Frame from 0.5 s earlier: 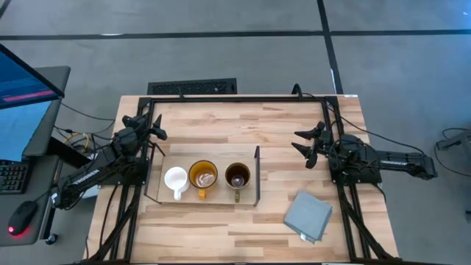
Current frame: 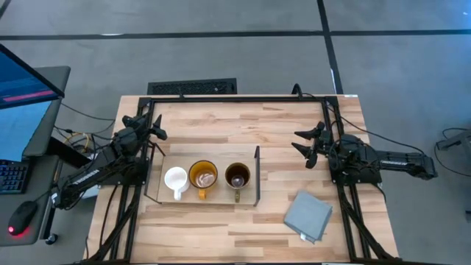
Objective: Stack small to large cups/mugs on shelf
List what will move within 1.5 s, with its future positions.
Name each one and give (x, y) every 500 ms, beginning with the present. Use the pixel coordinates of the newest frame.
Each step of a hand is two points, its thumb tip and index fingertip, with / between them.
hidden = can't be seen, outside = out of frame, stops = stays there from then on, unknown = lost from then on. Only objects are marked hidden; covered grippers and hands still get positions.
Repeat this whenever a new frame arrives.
human hand: outside outside (6, 221)/(19, 206) (2, 230)/(14, 213)

